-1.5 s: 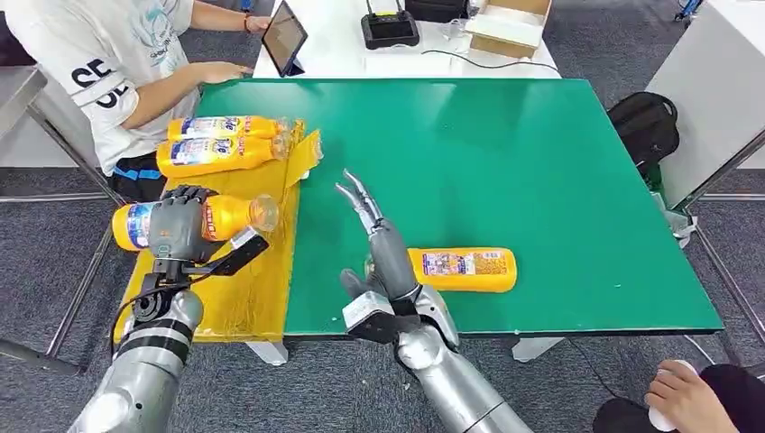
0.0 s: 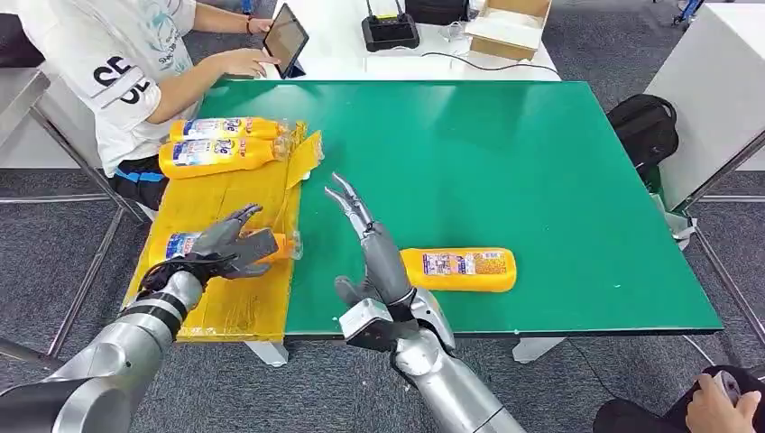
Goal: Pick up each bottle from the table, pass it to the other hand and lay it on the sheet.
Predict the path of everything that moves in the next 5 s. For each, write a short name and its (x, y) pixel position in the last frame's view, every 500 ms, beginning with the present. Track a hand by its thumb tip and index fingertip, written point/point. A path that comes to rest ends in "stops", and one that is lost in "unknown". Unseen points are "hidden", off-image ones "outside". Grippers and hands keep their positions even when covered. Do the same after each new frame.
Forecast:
orange juice bottle: (221, 249) (221, 249) (221, 249) (221, 248) (220, 247) (218, 228) (215, 204) (214, 190) stops
orange juice bottle: (445, 269) (445, 269) (445, 269) (445, 269) (445, 269) (441, 264) (437, 258) (428, 256) (415, 260) (443, 207) (453, 174)
left robot hand: (268, 267)/(259, 207) (223, 228)/(186, 195) (187, 201)/(127, 188) (192, 217)/(123, 201) (197, 234)/(118, 214) (208, 238)/(130, 216) (220, 240)/(147, 216) (230, 240)/(160, 214) (235, 239)/(167, 212) (252, 245)/(196, 217) (275, 254)/(233, 219)
right robot hand: (338, 281)/(325, 189) (333, 286)/(332, 202) (338, 290)/(346, 215) (384, 289)/(393, 228) (429, 287)/(439, 240) (449, 286)/(455, 238) (463, 285)/(463, 231) (466, 286)/(462, 232) (452, 292)/(448, 242) (460, 257)/(483, 207) (456, 239)/(498, 187)
human hand (person with tablet) on the left: (258, 53)/(279, 61) (218, 61)/(229, 71) (185, 80)/(187, 93) (177, 148)/(179, 164) (170, 215)/(170, 235) (196, 171)/(202, 187) (231, 99)/(245, 109) (255, 57)/(273, 63) stops

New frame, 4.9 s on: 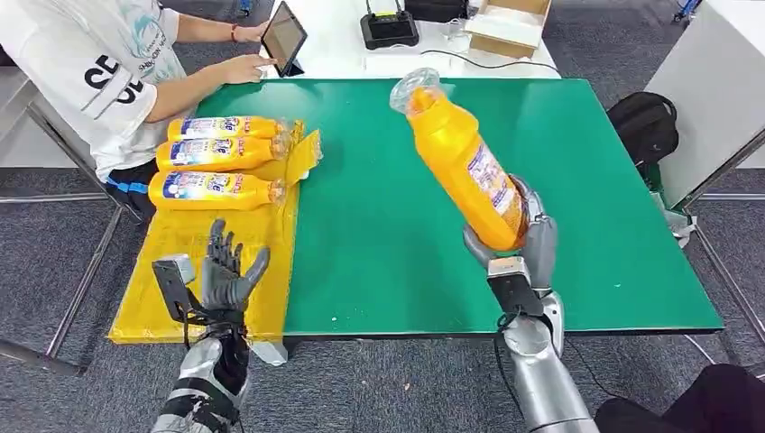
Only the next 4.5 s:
orange juice bottle: (466, 165) (400, 212) (316, 261) (305, 267) (300, 265) (274, 244) (230, 222) (194, 219) (202, 233) (210, 246)
left robot hand: (265, 250)/(219, 221) (314, 269)/(292, 209) (342, 282)/(315, 216) (342, 285)/(315, 223) (337, 279)/(317, 236) (314, 250)/(289, 226) (267, 231)/(244, 209) (205, 241)/(195, 187) (216, 250)/(209, 203) (227, 259)/(222, 218)
right robot hand: (466, 230)/(512, 179) (417, 274)/(443, 216) (347, 320)/(361, 259) (331, 325)/(345, 264) (326, 329)/(341, 262) (318, 333)/(331, 254) (343, 310)/(343, 238) (371, 284)/(392, 196) (356, 283)/(391, 195) (341, 281)/(391, 194)
seated person's hand: outside outside outside outside outside outside (694, 392)/(672, 391) (666, 382)/(642, 382) (659, 382)/(635, 383) (653, 383)/(629, 385)

